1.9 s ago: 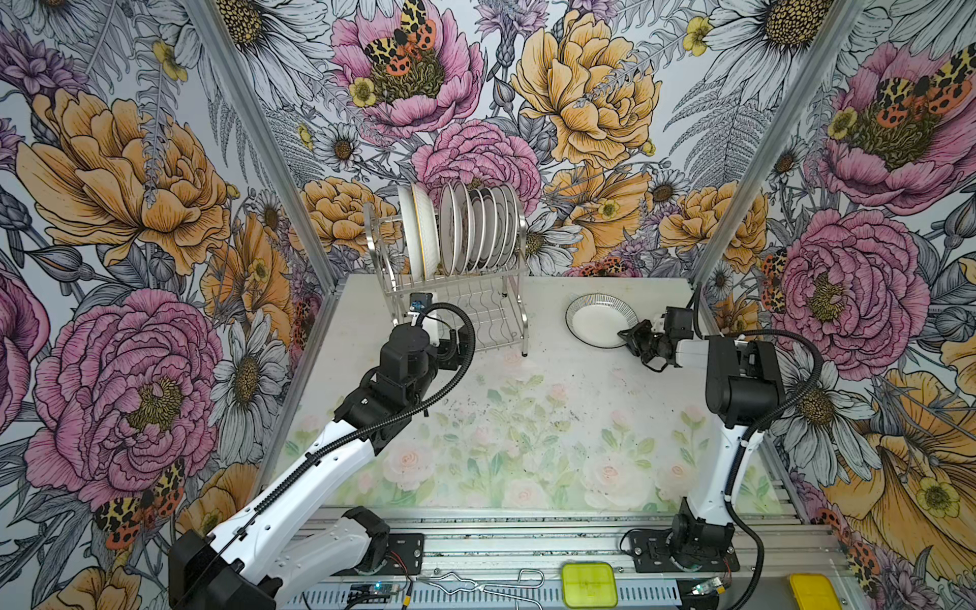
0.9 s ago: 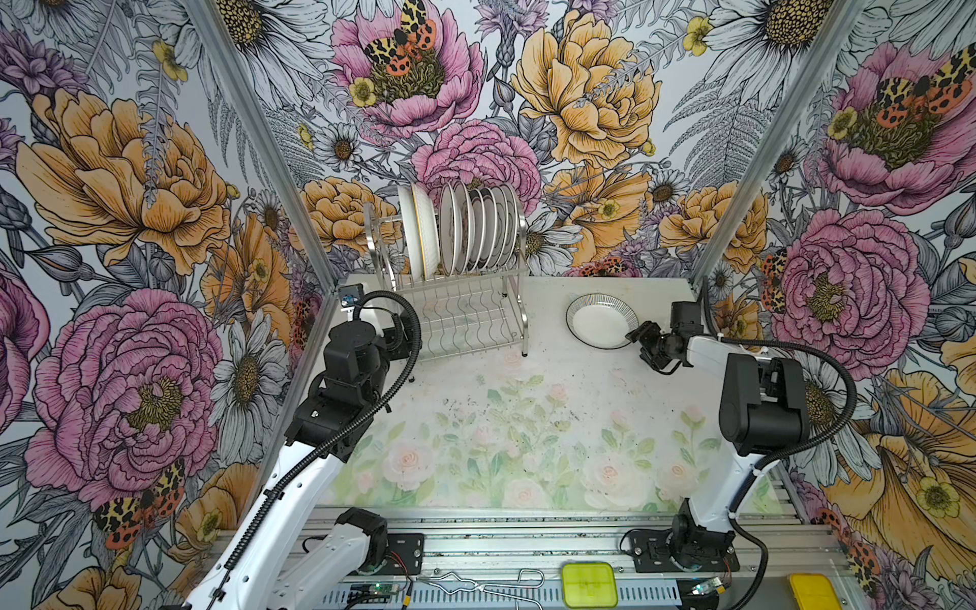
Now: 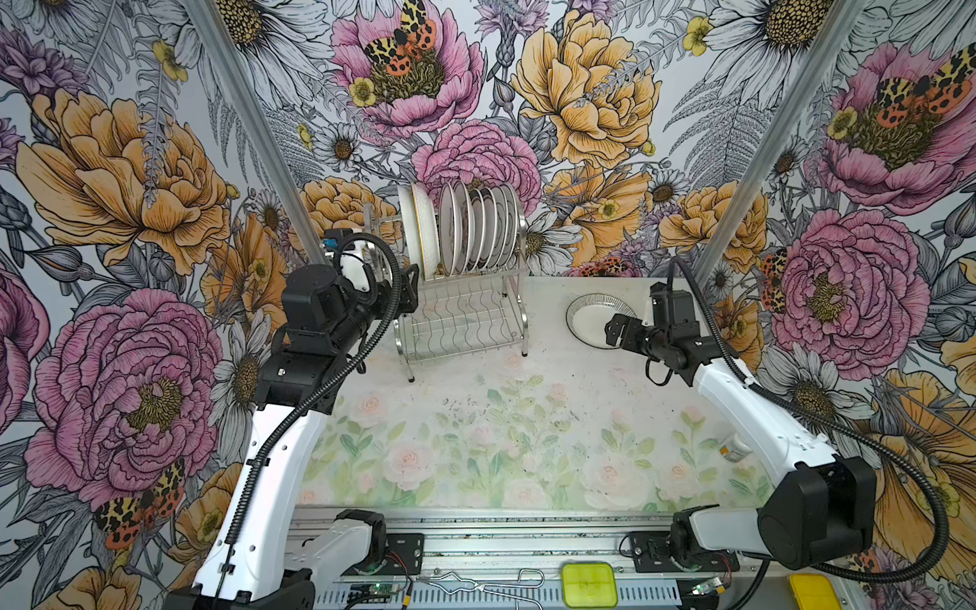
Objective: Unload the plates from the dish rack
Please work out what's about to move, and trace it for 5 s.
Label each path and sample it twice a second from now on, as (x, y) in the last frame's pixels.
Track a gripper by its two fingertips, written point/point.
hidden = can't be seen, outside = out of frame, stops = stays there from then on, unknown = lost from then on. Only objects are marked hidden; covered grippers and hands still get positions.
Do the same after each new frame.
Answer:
robot's left gripper: (370, 271)/(417, 269) (388, 258)/(425, 259) (389, 251)/(415, 254) (398, 253)/(415, 256) (405, 251)/(417, 253) (415, 257)/(423, 259) (420, 255)/(424, 256) (420, 253)/(423, 255) (419, 254)/(422, 255) stops

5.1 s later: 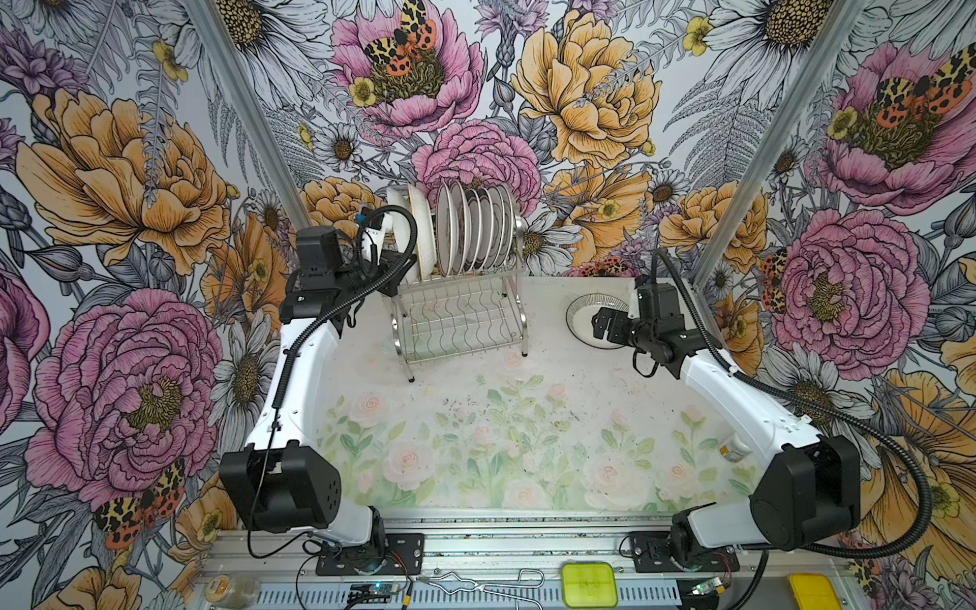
black-and-white patterned plate with orange rim: (400, 233) (395, 233) (392, 233) (389, 230) (380, 226) (378, 223) (395, 224) (393, 238) (457, 293) (496, 329) (523, 345)
robot's left gripper: (412, 257)/(414, 258) (405, 257)/(408, 258) (406, 255)/(408, 256) (404, 249)/(406, 250) (388, 246)/(391, 247) (387, 243)/(390, 244) (400, 248)/(403, 249) (399, 268)/(402, 270) (452, 329)/(455, 332) (509, 374)/(512, 377) (539, 381)/(541, 384)
robot's right gripper: (594, 319)/(631, 328) (593, 319)/(629, 329) (592, 319)/(628, 329) (592, 319)/(628, 330) (592, 319)/(627, 330) (590, 319)/(625, 330) (590, 320)/(624, 330) (587, 321)/(622, 330) (591, 317)/(625, 327) (617, 316)/(648, 336) (608, 321)/(636, 341)

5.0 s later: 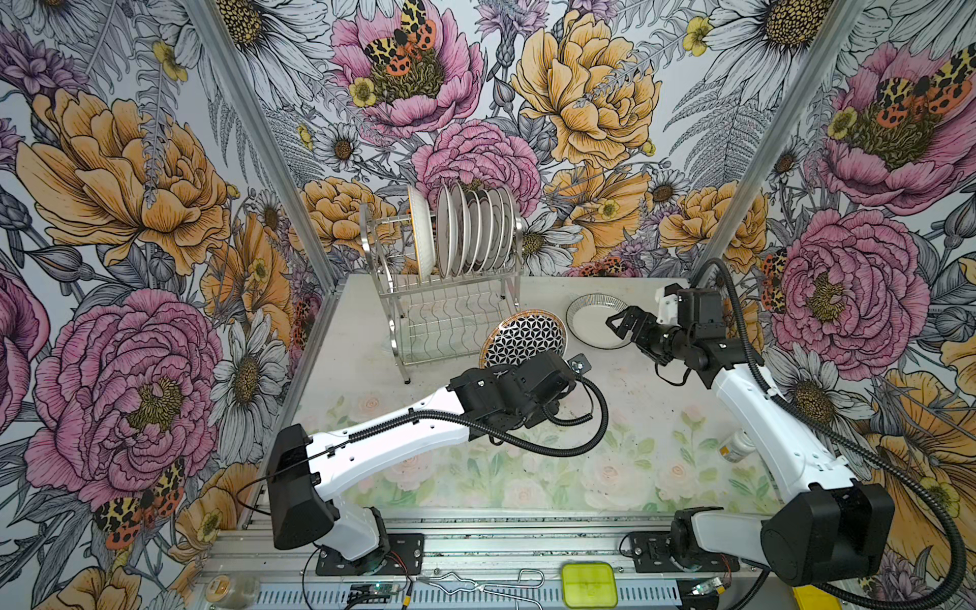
black-and-white patterned plate with orange rim: (523, 345) (535, 349) (541, 346) (544, 344) (547, 343) (550, 344) (563, 344) (585, 344) (600, 326) (611, 313) (609, 314)
robot's left gripper: (539, 381)/(541, 384) (548, 387)/(549, 390) (555, 384)/(556, 387) (557, 380)/(558, 383) (562, 379)/(562, 382) (561, 369)/(566, 387) (559, 345)/(571, 375) (515, 305)/(545, 346) (442, 303)/(489, 325) (420, 305)/(466, 308) (413, 305)/(458, 304)
robot's right gripper: (608, 321)/(636, 341) (586, 327)/(609, 341) (568, 345)/(585, 354) (569, 353)/(579, 358) (574, 354)/(578, 356) (577, 354)/(581, 356) (592, 350)/(595, 352) (622, 340)/(625, 342) (639, 322)/(641, 324) (633, 324)/(635, 327) (631, 327)/(632, 329)

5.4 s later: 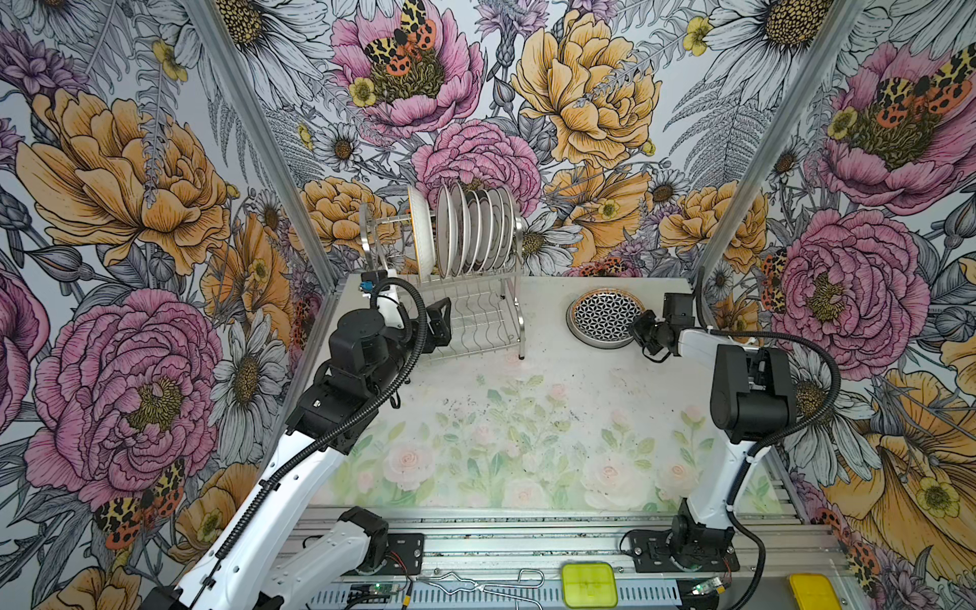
robot's left gripper: (404, 305)/(448, 301) (393, 310)/(437, 303) (396, 311)/(439, 305) (397, 313)/(439, 307) (397, 317)/(439, 310) (391, 325)/(434, 314) (379, 329)/(425, 316) (378, 290)/(427, 284) (393, 260)/(433, 257) (405, 253)/(437, 254) (407, 251)/(431, 252)
robot's right gripper: (629, 327)/(631, 330) (626, 330)/(628, 332) (626, 324)/(631, 332) (624, 322)/(635, 334) (628, 327)/(644, 340) (627, 324)/(656, 341) (622, 302)/(660, 315) (599, 309)/(638, 315) (598, 322)/(636, 327) stops

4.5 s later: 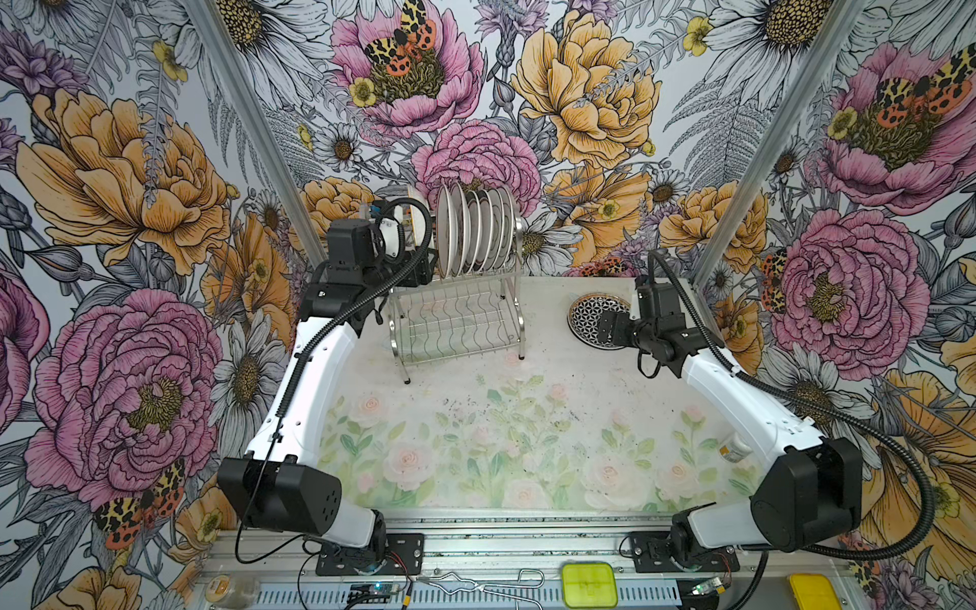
dotted white plate with yellow rim: (421, 233) (421, 233) (420, 233) (419, 232) (418, 232) (421, 231) (421, 230) (417, 228) (408, 221) (398, 217) (389, 217)
robot's left gripper: (405, 253)/(437, 254) (407, 251)/(431, 252) (415, 250)/(431, 251) (421, 251)/(430, 252) (426, 251)/(431, 252) (430, 251)/(436, 252) (430, 251)/(435, 252) (426, 246)/(431, 247) (421, 239)/(426, 240) (411, 233)/(416, 234) (408, 231)/(413, 232)

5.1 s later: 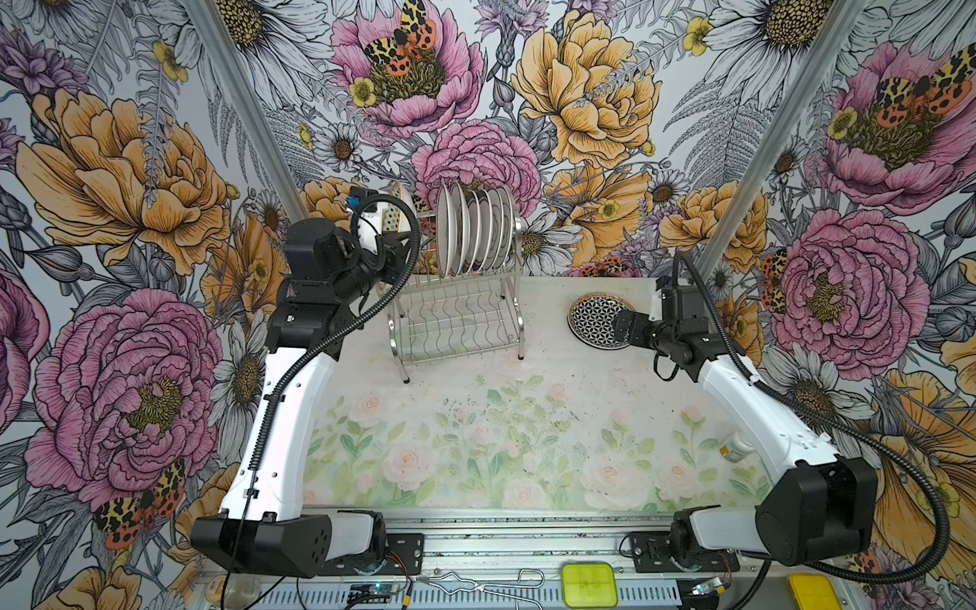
dotted white plate with yellow rim: (390, 218) (405, 218) (429, 219) (433, 217) (447, 219) (465, 225) (501, 246) (530, 271) (549, 301) (558, 322) (561, 337)
robot's left gripper: (409, 233)/(413, 234) (429, 236)/(432, 238) (444, 238)/(447, 240) (447, 234)/(450, 236) (459, 235)/(463, 238) (481, 249)/(485, 252) (521, 281)/(524, 285) (562, 312)/(564, 316) (581, 334)/(583, 338) (591, 350)/(593, 354) (596, 361)/(598, 365)
robot's right gripper: (616, 322)/(654, 330) (616, 323)/(655, 332) (616, 325)/(654, 334) (616, 326)/(654, 334) (613, 326)/(650, 335) (605, 317)/(639, 327) (617, 307)/(647, 326) (634, 292)/(657, 316) (646, 293)/(661, 317) (636, 299)/(647, 321) (614, 314)/(625, 332)

